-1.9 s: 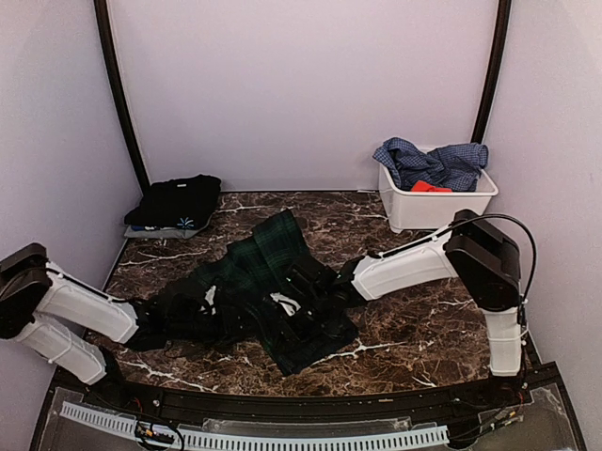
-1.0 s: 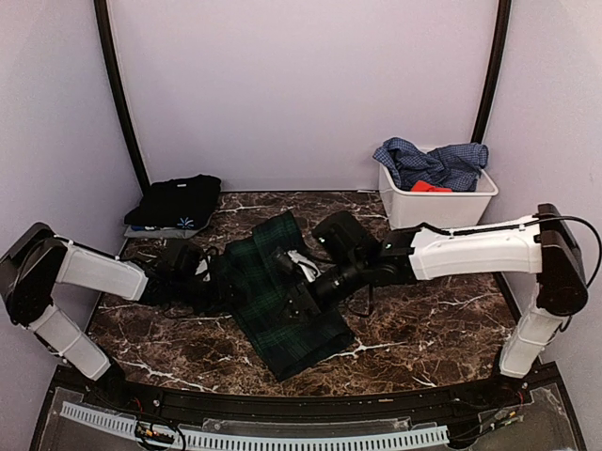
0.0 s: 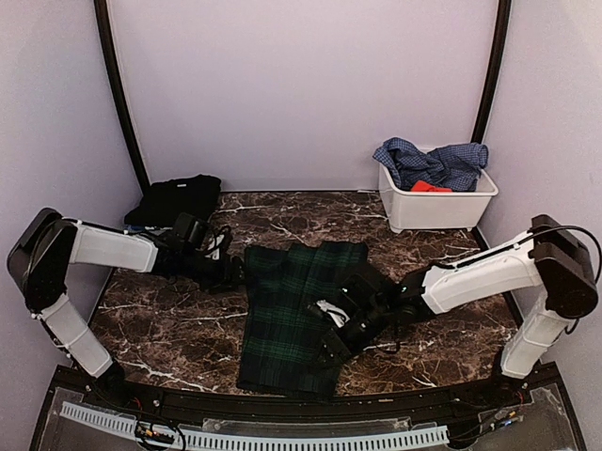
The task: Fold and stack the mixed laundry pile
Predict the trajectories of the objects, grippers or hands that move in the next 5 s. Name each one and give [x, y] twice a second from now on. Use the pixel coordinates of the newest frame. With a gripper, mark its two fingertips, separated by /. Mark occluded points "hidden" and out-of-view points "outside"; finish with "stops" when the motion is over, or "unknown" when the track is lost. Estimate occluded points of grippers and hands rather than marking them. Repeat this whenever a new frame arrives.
dark green plaid garment: [298, 315] [300, 313] [306, 302] [305, 300] [304, 298] [303, 297] [303, 297] [306, 311] [308, 331] [304, 335] [304, 342]
robot's left gripper: [237, 286]/[254, 279] [242, 316]/[260, 313] [255, 314]/[274, 314] [271, 312]/[294, 343] [292, 342]/[300, 382] [304, 343]/[307, 371] [301, 352]/[301, 354] [298, 371]/[299, 373] [298, 387]/[298, 389] [303, 323]/[303, 325] [299, 311]/[300, 313]
robot's right gripper: [313, 365]/[320, 361] [315, 294]/[323, 293] [321, 273]/[330, 272] [309, 299]/[314, 297] [303, 333]/[306, 332] [299, 337]/[302, 336] [298, 337]/[301, 336] [305, 267]/[315, 264] [309, 278]/[320, 272] [296, 312]/[301, 307] [294, 322]/[299, 316]

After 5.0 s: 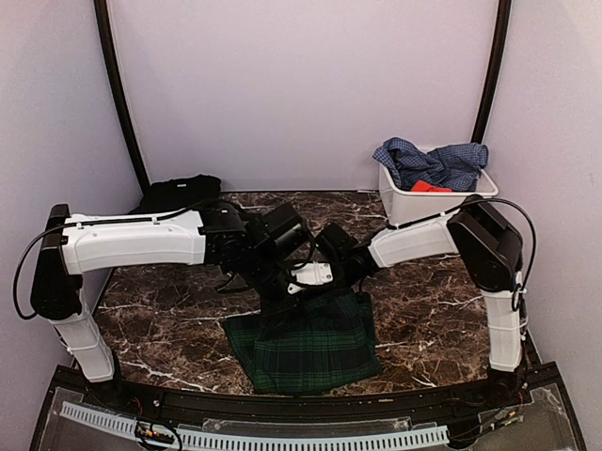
dark green plaid garment: [304, 342] [301, 339] [301, 339] [300, 335] [298, 315] [306, 306] [306, 306] [306, 306] [306, 303] [311, 303] [311, 306]
robot's left gripper: [300, 311]/[301, 313] [290, 299]/[292, 307] [247, 259]/[260, 270] [278, 313]/[290, 318] [266, 290]/[280, 290] [233, 299]/[247, 299] [238, 337]/[251, 338] [250, 339]/[255, 339] [247, 330]/[247, 330] [240, 329]/[240, 329] [238, 321]/[253, 328]
robot's right gripper: [294, 322]/[299, 317] [312, 277]/[323, 271] [352, 265]/[363, 260] [317, 317]/[325, 313] [312, 298]/[321, 296] [347, 290]/[359, 289] [359, 340]/[373, 340] [355, 340]/[361, 339] [365, 331]/[366, 331] [379, 318]/[379, 318] [373, 314]/[390, 311]

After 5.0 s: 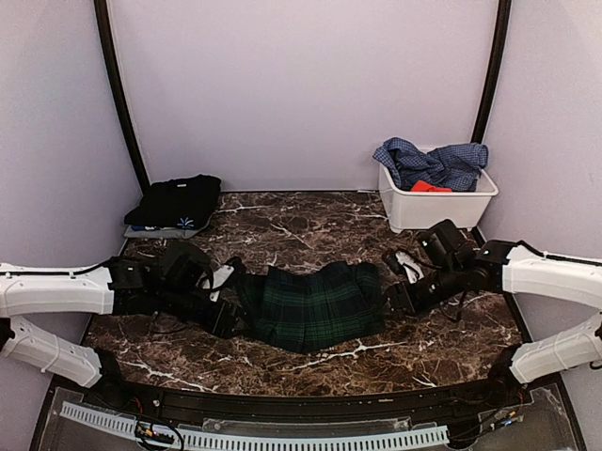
dark green plaid garment: [311, 306] [311, 308] [317, 301] [322, 295] [322, 295] [320, 293] [320, 293] [317, 294] [315, 294] [301, 269] [284, 242]
robot's left gripper: [238, 321]/[253, 328] [294, 283]/[310, 284] [270, 287]/[285, 282] [220, 269]/[242, 255] [206, 297]/[230, 279] [213, 306]/[236, 284] [244, 298]/[263, 273] [266, 308]/[284, 281] [277, 306]/[289, 289] [276, 290]/[278, 287] [255, 227]/[259, 226]
robot's right gripper: [373, 314]/[390, 311] [320, 274]/[333, 275] [326, 278]/[335, 280] [305, 269]/[319, 258] [268, 328]/[282, 309] [280, 315]/[282, 313] [276, 309]/[277, 306] [269, 310]/[270, 308] [266, 310]/[267, 308] [272, 297]/[285, 278] [324, 288]/[351, 264]

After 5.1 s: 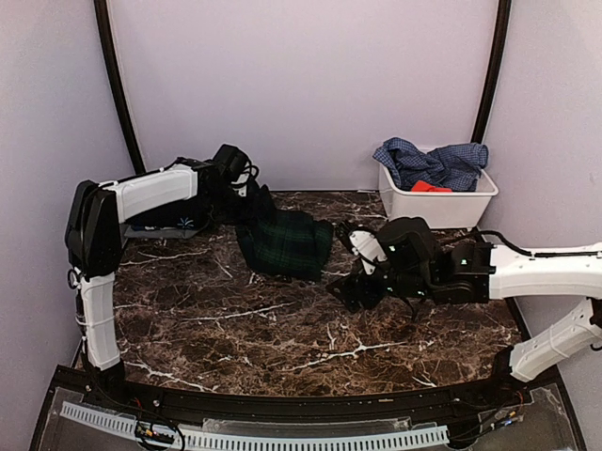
dark green plaid garment: [280, 240] [254, 213] [237, 190] [232, 225] [223, 273] [220, 289] [223, 294] [241, 295] [252, 300] [252, 313] [252, 314]
robot's left gripper: [251, 222]/[255, 222] [226, 178]/[230, 178] [232, 168]/[235, 168] [239, 208]/[242, 207] [201, 277]/[204, 275] [200, 282]/[202, 280] [197, 295]/[200, 292] [228, 265]/[230, 263] [213, 317]/[225, 303] [191, 343]/[210, 316] [209, 340]/[227, 316]
robot's right gripper: [328, 287]/[356, 263] [336, 286]/[365, 263] [333, 290]/[361, 267] [328, 291]/[356, 268] [294, 287]/[317, 271] [260, 278]/[276, 278] [253, 281]/[256, 282] [285, 250]/[285, 250] [292, 300]/[293, 300] [295, 312]/[296, 312] [296, 313]/[296, 313]

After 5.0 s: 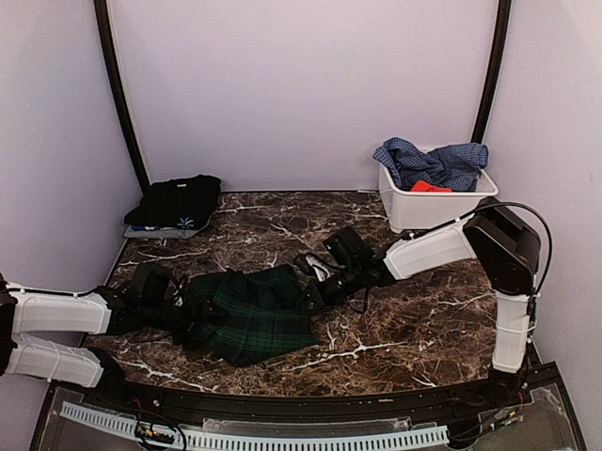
dark green plaid garment: [252, 314] [259, 271] [254, 226] [231, 179] [196, 175] [182, 189] [182, 191] [181, 192] [178, 194] [173, 195] [173, 196]
robot's left gripper: [211, 339]/[228, 317] [238, 299]/[241, 297] [229, 218]/[232, 217] [218, 164]/[221, 164] [175, 167]/[177, 166] [157, 194]/[162, 191] [123, 185]/[142, 180] [141, 159]/[157, 151] [140, 212]/[155, 203] [124, 182]/[142, 172] [171, 180]/[189, 174]
robot's right gripper: [296, 313]/[296, 313] [306, 302]/[316, 301] [335, 286]/[350, 286] [337, 290]/[352, 290] [335, 291]/[350, 290] [331, 289]/[345, 289] [331, 288]/[344, 288] [330, 288]/[343, 287] [330, 290]/[344, 290] [334, 279]/[348, 278] [336, 278]/[351, 277]

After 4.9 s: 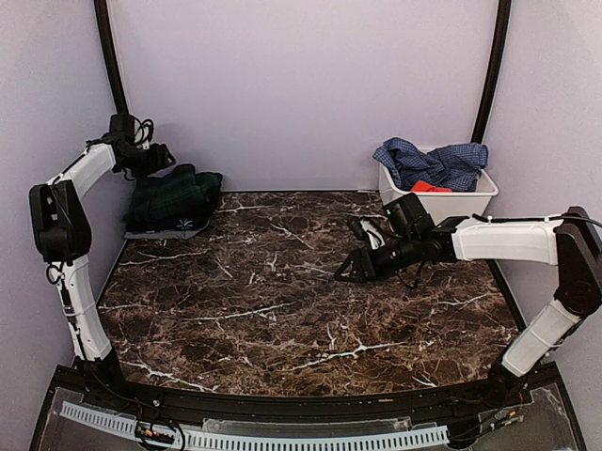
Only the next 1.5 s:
robot's left gripper: [157, 169]/[175, 162] [182, 206]/[198, 203] [150, 159]/[179, 155] [167, 196]/[195, 189]
robot's right gripper: [336, 277]/[350, 276] [340, 280]/[355, 279] [345, 260]/[367, 256] [393, 213]/[421, 209]

